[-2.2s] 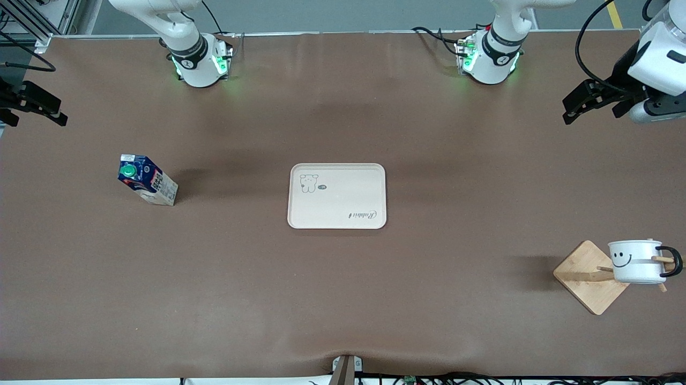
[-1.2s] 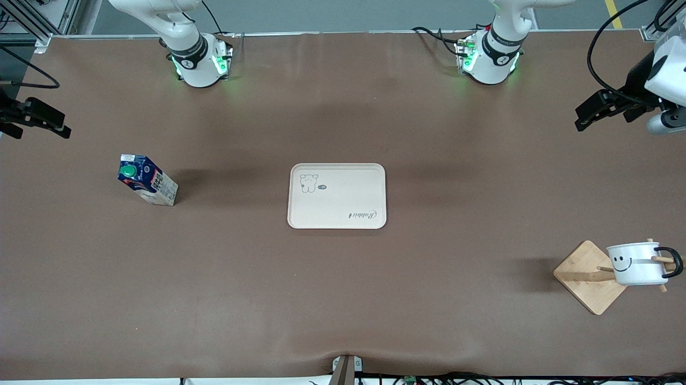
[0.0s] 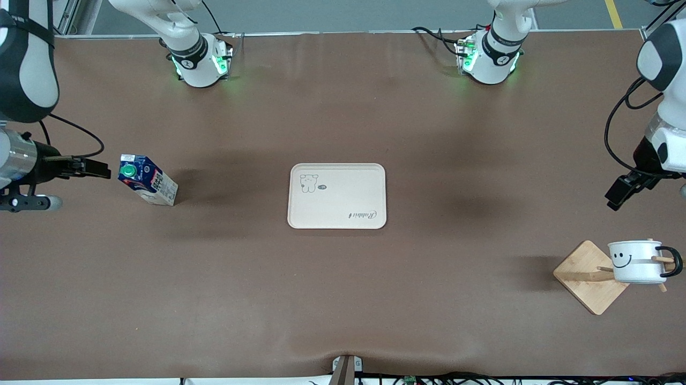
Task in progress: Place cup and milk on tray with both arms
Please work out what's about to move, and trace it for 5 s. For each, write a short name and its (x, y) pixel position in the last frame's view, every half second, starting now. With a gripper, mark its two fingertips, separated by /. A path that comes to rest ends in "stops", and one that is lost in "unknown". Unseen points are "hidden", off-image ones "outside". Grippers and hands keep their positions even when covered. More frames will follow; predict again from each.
white smiley cup: (641, 262) (641, 262) (641, 262) (641, 262) (641, 262) (642, 263) (641, 263) (638, 264) (632, 264) (615, 259) (561, 251)
robot's left gripper: (615, 208)/(646, 189) (615, 226)/(645, 208) (611, 243)/(639, 227) (606, 253)/(633, 238) (612, 256)/(633, 246) (615, 258)/(626, 252) (616, 258)/(621, 256) (614, 260)/(616, 259) (606, 259)/(609, 258) (594, 252)/(597, 251) (544, 241)/(547, 241)
robot's right gripper: (70, 175)/(108, 175) (90, 181)/(125, 180) (104, 180)/(137, 180) (110, 172)/(142, 172) (112, 168)/(144, 168) (113, 170)/(145, 170) (114, 170)/(145, 170) (114, 170)/(145, 170) (116, 170)/(146, 170) (122, 170)/(143, 170) (122, 171)/(142, 171)

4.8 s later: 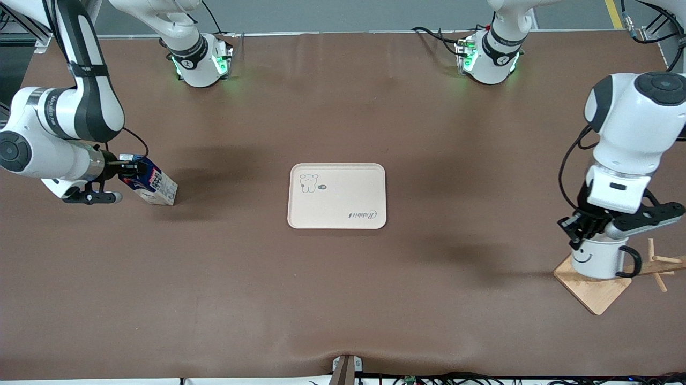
blue and white milk carton: (148, 180) (143, 182) (132, 183) (121, 181) (136, 182) (160, 180) (167, 179) (171, 179) (173, 179) (200, 174) (236, 172)
white smiley cup: (601, 257) (519, 245) (427, 224) (365, 205) (365, 194) (366, 192) (373, 185) stops
robot's left gripper: (574, 247)/(576, 246) (500, 232)/(503, 232) (412, 208)/(415, 208) (351, 187)/(354, 188) (350, 181)/(352, 181) (351, 178)/(353, 179) (358, 174)/(361, 174) (355, 178)/(358, 178) (340, 177)/(362, 180) (362, 179)/(398, 180) (455, 185)/(495, 176)
robot's right gripper: (122, 170)/(143, 170) (116, 171)/(138, 171) (104, 172)/(126, 172) (89, 169)/(113, 169) (103, 171)/(128, 169) (129, 168)/(153, 167) (139, 167)/(162, 166) (144, 166)/(168, 166) (146, 165)/(170, 166) (171, 159)/(195, 161) (213, 157)/(237, 159)

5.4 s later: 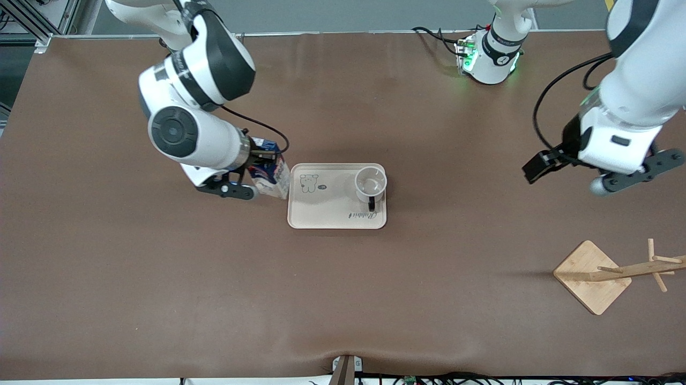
blue and white milk carton: (267, 170) (291, 173) (302, 176) (309, 178) stops
robot's left gripper: (529, 180)/(569, 163) (567, 151)/(612, 140) (577, 136)/(624, 125) (585, 133)/(631, 122) (563, 128)/(609, 122) (560, 127)/(606, 122) (560, 126)/(606, 122) (559, 126)/(605, 122) (551, 123)/(597, 120) (548, 121)/(594, 118) (542, 121)/(588, 118)
robot's right gripper: (250, 155)/(272, 159) (275, 159)/(296, 163) (286, 166)/(307, 169) (293, 169)/(314, 172) (295, 171)/(316, 173) (284, 171)/(316, 175) (263, 170)/(297, 175) (208, 172)/(243, 182) (154, 167)/(192, 175) (74, 165)/(116, 168) (45, 149)/(90, 150)

